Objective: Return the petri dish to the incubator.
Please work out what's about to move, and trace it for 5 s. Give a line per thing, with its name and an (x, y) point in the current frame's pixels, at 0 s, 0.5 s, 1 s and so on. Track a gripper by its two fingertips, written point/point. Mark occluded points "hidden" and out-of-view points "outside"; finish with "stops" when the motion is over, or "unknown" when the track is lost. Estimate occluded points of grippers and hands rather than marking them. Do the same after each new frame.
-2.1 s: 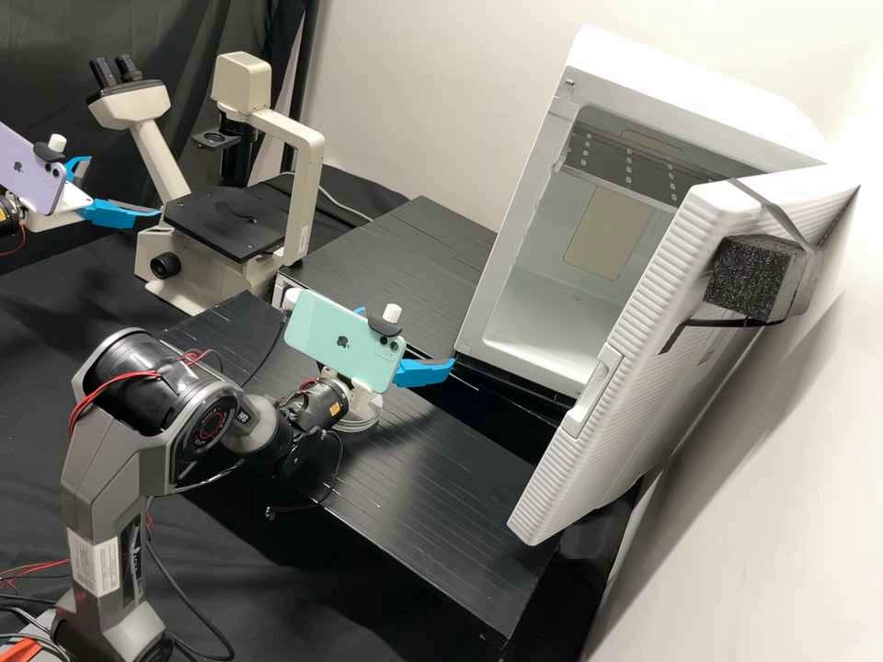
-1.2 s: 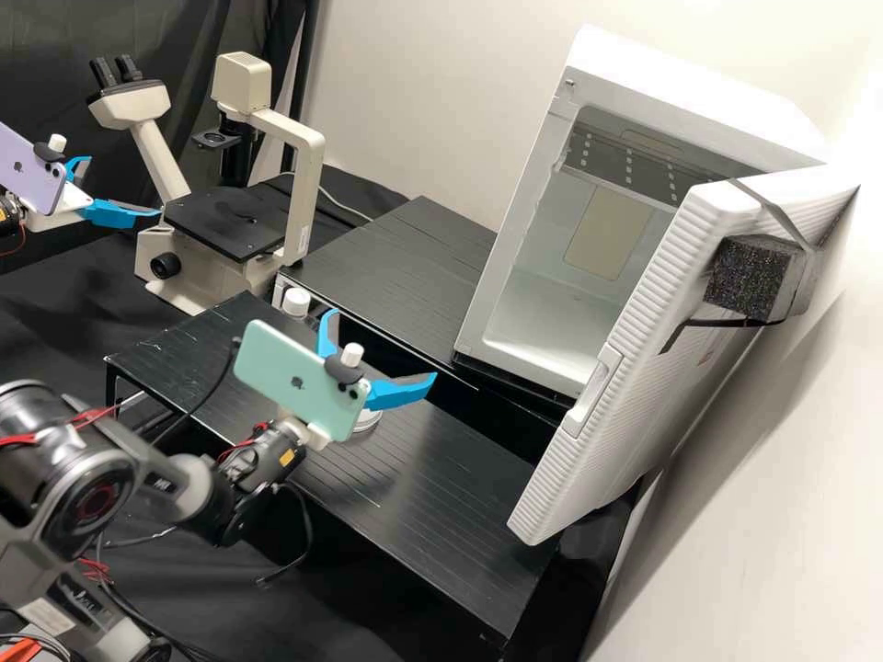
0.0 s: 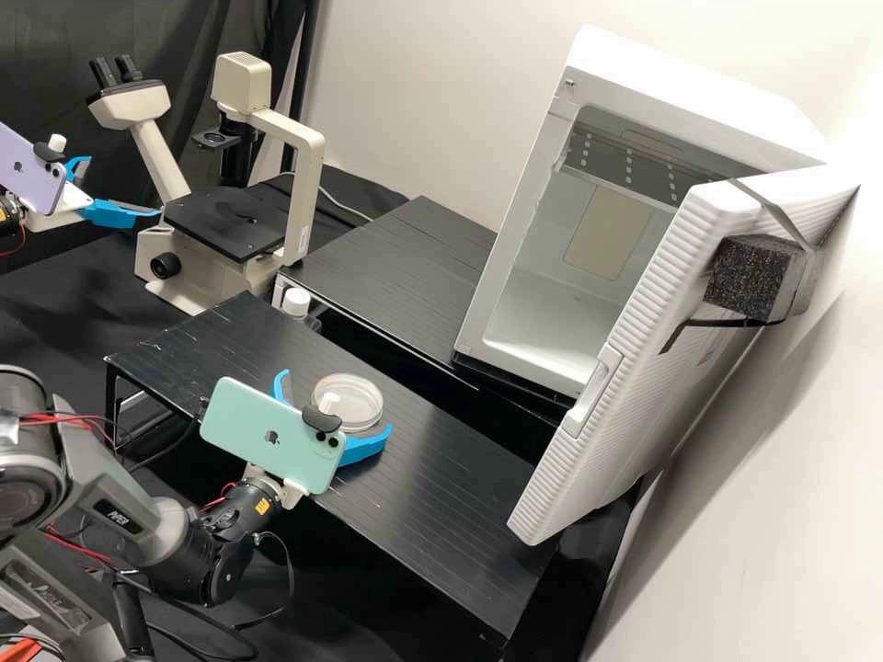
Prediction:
robot's right gripper: (383, 441)/(292, 389) (400, 454)/(311, 398) (403, 454)/(315, 398) (400, 447)/(317, 392) (405, 451)/(328, 393) (398, 440)/(309, 390) (393, 439)/(300, 394) (384, 424)/(293, 380) (390, 427)/(303, 382) (377, 415)/(328, 388) (378, 417)/(328, 391)

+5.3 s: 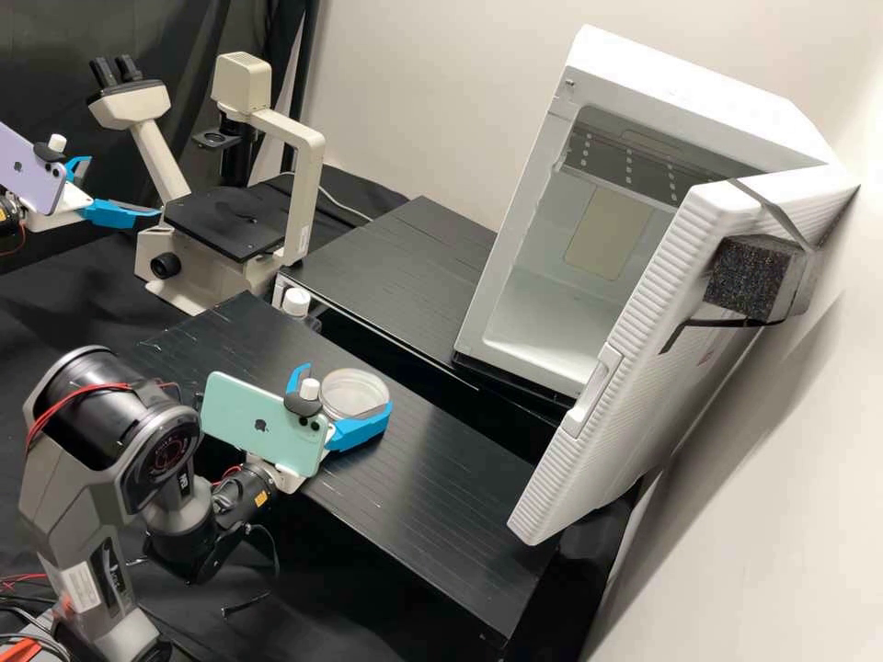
clear petri dish: (353, 397) (350, 394) (355, 397) (434, 420) (530, 388) (553, 364) (568, 348) (569, 343) (573, 336) stops
robot's right gripper: (378, 417)/(327, 392) (379, 417)/(328, 391) (385, 418)/(334, 392) (462, 439)/(416, 401) (560, 401)/(516, 359) (591, 363)/(548, 328) (607, 365)/(565, 333) (602, 361)/(561, 329) (602, 354)/(561, 324) (615, 368)/(546, 315) (610, 371)/(542, 316)

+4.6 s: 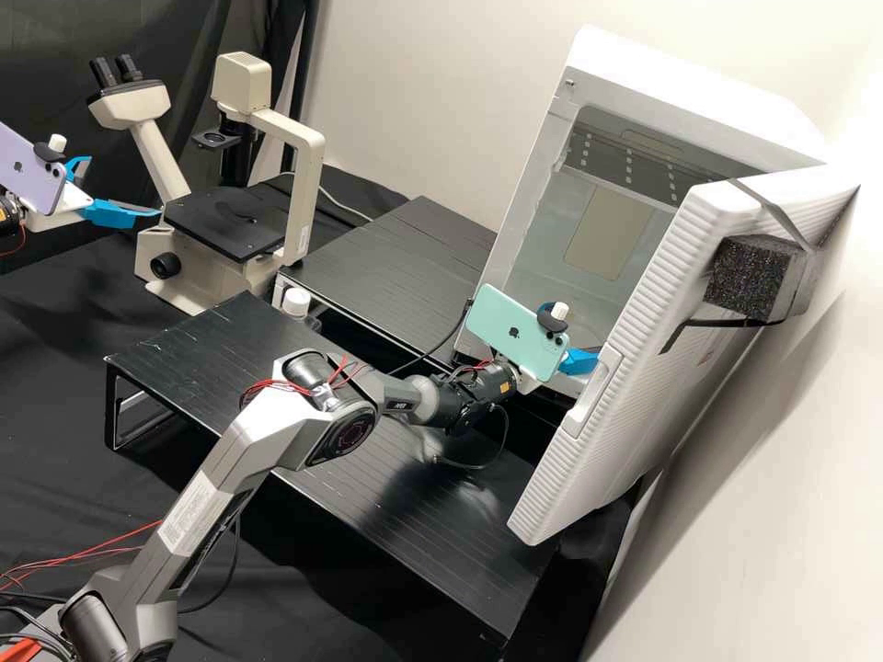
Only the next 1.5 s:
robot's right gripper: (614, 369)/(545, 316) (607, 370)/(539, 315) (597, 390)/(525, 330) (557, 401)/(480, 328)

